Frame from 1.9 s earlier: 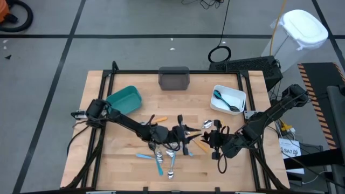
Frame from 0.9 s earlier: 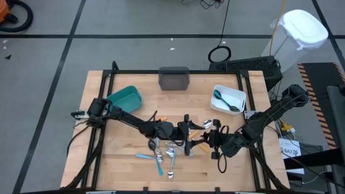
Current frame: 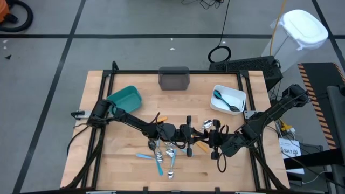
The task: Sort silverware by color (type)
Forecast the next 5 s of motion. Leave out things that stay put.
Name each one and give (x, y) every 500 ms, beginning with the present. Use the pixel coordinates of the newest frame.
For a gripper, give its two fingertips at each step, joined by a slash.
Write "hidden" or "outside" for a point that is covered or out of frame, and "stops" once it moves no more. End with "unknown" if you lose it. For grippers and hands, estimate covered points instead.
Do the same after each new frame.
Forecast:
black spoon with teal handle: (206, 136) (206, 134) (203, 120) (201, 116) (199, 111) (197, 107) (197, 107) (195, 108) (191, 109) (187, 114) (190, 121)
robot's left gripper: (208, 137)/(208, 138) (208, 136)/(208, 136) (203, 115)/(203, 116) (197, 98)/(197, 98) (198, 101)/(198, 101) (196, 100)/(196, 100) (197, 103)/(198, 103) (198, 105)/(198, 105) (198, 106)/(198, 107) (198, 114)/(202, 119) (194, 116)/(198, 121)
robot's right gripper: (200, 139)/(200, 136) (201, 139)/(201, 134) (200, 128)/(204, 121) (202, 119)/(207, 113) (201, 117)/(206, 113) (201, 116)/(205, 112) (201, 115)/(204, 112) (202, 114)/(203, 112) (202, 114)/(203, 113) (203, 116)/(203, 116) (205, 117)/(205, 117)

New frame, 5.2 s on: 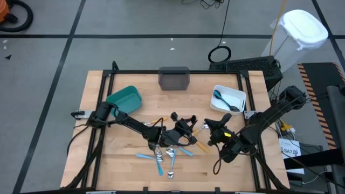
black spoon with teal handle: (192, 123) (193, 124) (199, 138) (196, 156) (194, 162) (192, 165) (192, 164) (194, 159) (197, 154) (196, 147) (198, 141)
robot's left gripper: (195, 117)/(197, 120) (196, 119)/(196, 119) (204, 149)/(204, 149) (189, 173)/(188, 173) (184, 175)/(183, 175) (182, 177)/(182, 178) (185, 176)/(184, 176) (196, 167)/(191, 172) (197, 151)/(195, 157) (186, 137)/(185, 144) (183, 135)/(182, 141)
robot's right gripper: (205, 119)/(205, 119) (205, 127)/(205, 127) (207, 131)/(207, 131) (205, 153)/(204, 149) (199, 160)/(196, 150) (197, 166)/(193, 159) (196, 163)/(195, 161) (199, 161)/(198, 159) (204, 156)/(203, 153) (206, 149)/(205, 146) (207, 143)/(207, 140)

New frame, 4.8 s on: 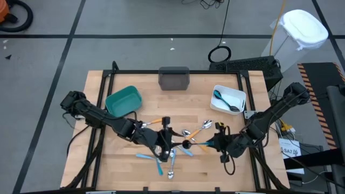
black spoon with teal handle: (198, 144) (197, 137) (196, 126) (205, 109) (214, 98) (220, 94) (224, 95) (226, 97) (226, 98) stops
robot's left gripper: (184, 136)/(184, 142) (180, 133)/(180, 140) (178, 134)/(178, 140) (177, 137)/(177, 143) (178, 135)/(178, 141) (179, 132)/(179, 137) stops
robot's right gripper: (207, 145)/(206, 142) (207, 139)/(207, 136) (208, 129)/(208, 126) (215, 116)/(215, 114) (229, 104)/(230, 102) (233, 103)/(235, 101) (238, 104)/(240, 103) stops

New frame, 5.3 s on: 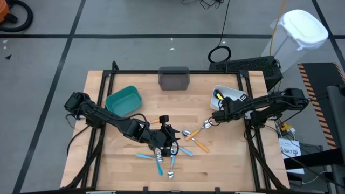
robot's left gripper: (180, 132)/(180, 138) (180, 132)/(180, 138) (180, 132)/(180, 138) (178, 131)/(178, 137) (165, 121)/(166, 126) (162, 120)/(163, 125) (158, 114)/(160, 119) (156, 114)/(158, 119) (157, 117)/(159, 121) stops
robot's right gripper: (236, 105)/(239, 102) (229, 103)/(232, 101) (220, 108)/(221, 105) (211, 119)/(212, 116) (205, 125)/(205, 121) (205, 125)/(205, 121) (203, 125)/(204, 121) stops

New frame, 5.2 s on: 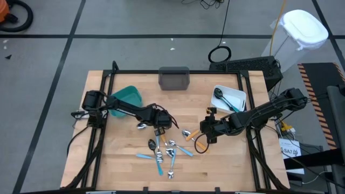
robot's left gripper: (159, 118)/(160, 122) (161, 119)/(162, 122) (163, 120)/(164, 121) (163, 120)/(163, 121) (163, 121)/(163, 121) (163, 120)/(163, 122) (158, 119)/(158, 125) (154, 119)/(155, 125) (156, 122)/(156, 123) (158, 119)/(158, 120) (153, 115)/(154, 116)

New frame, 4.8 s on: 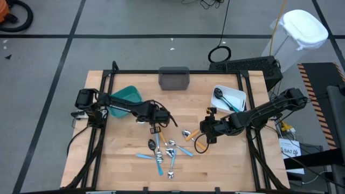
silver spoon with orange handle: (151, 117) hidden hidden (142, 102) (135, 103) (130, 98) (127, 94) (127, 97) (124, 97) stops
robot's left gripper: (155, 116)/(156, 117) (150, 110)/(151, 111) (147, 102)/(147, 103) (145, 99)/(146, 100) (138, 101)/(139, 103) (133, 96)/(134, 97) (129, 90)/(130, 91) (130, 94)/(131, 95) (126, 94)/(127, 95) (125, 96)/(126, 97) (124, 98)/(127, 99)
robot's right gripper: (201, 125)/(201, 122) (201, 126)/(201, 122) (186, 134)/(186, 130) (186, 134)/(186, 130) (187, 138)/(187, 135) (190, 146)/(190, 142) (191, 148)/(191, 144) (192, 145)/(191, 141) (194, 138)/(193, 135) (194, 138)/(193, 134) (193, 135)/(193, 132)

